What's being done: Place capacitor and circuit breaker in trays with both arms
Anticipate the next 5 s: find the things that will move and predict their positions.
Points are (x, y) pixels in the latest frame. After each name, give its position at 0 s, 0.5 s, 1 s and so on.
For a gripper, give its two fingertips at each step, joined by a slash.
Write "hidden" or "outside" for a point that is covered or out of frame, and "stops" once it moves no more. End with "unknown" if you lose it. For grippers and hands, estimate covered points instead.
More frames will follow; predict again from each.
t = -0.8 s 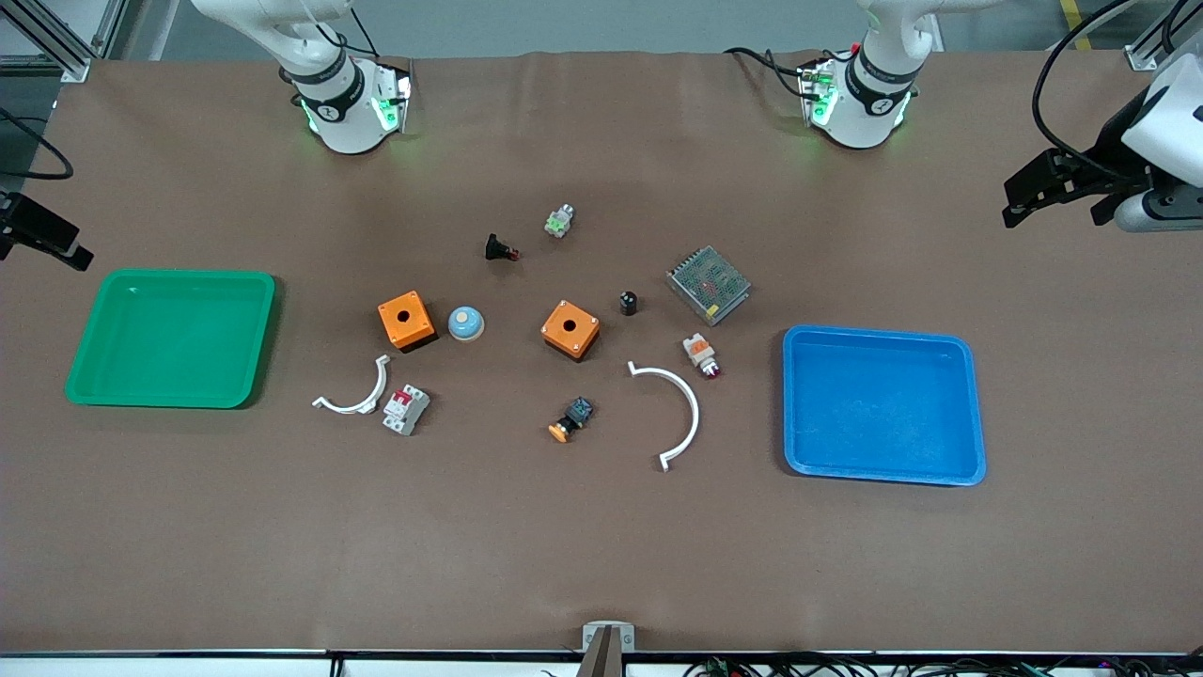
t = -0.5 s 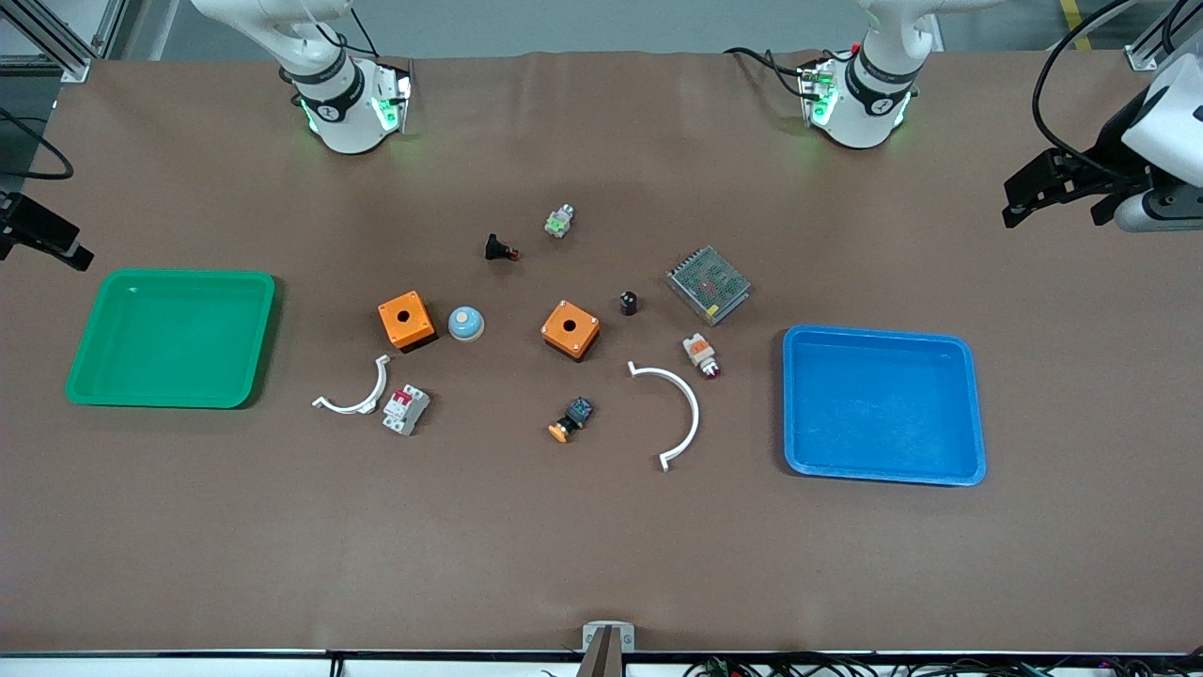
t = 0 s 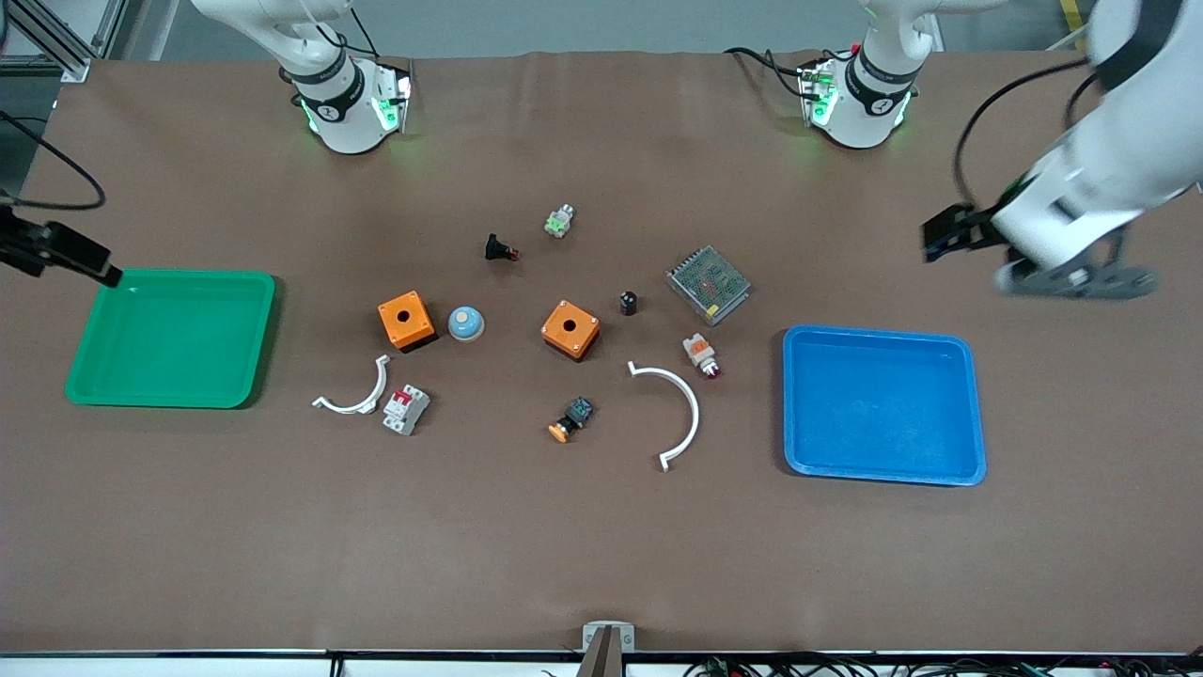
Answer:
white and red circuit breaker: (406, 408) (406, 408) (406, 408) (397, 406) (366, 399) (288, 375) (207, 346) stops
robot's left gripper: (922, 261)/(996, 264) (735, 322)/(796, 312) (631, 331)/(678, 307) (615, 324)/(648, 297) (614, 322)/(641, 299) (617, 316)/(640, 296) (621, 310)/(634, 299) (656, 331)/(670, 319) (800, 372)/(816, 360) (880, 399)/(895, 390) (862, 405)/(877, 397)
robot's right gripper: (48, 272)/(118, 282) (200, 325)/(248, 343) (336, 379)/(377, 405) (383, 395)/(414, 415) (389, 404)/(405, 414) (275, 371)/(295, 379) (191, 344)/(212, 344) (191, 340)/(211, 337) (157, 352)/(202, 343) (87, 326)/(145, 324) (22, 296)/(89, 302)

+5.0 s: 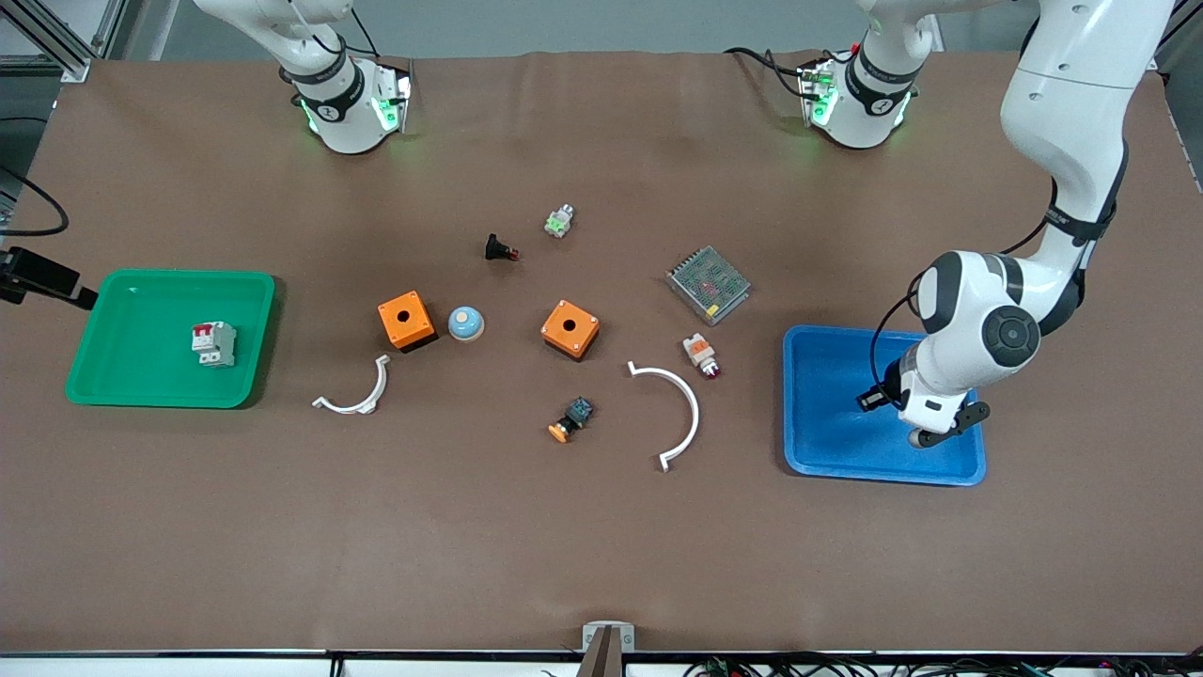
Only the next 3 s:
robot's left gripper: (862, 404)/(877, 396) (868, 415)/(897, 400) (939, 410)/(993, 388) (1022, 307)/(1099, 293) (1017, 235)/(1098, 225) (1011, 213)/(1091, 204) (1004, 211)/(1084, 203)
robot's right gripper: (25, 297)/(91, 302) outside/(51, 300) outside/(44, 284) outside/(37, 279) stops

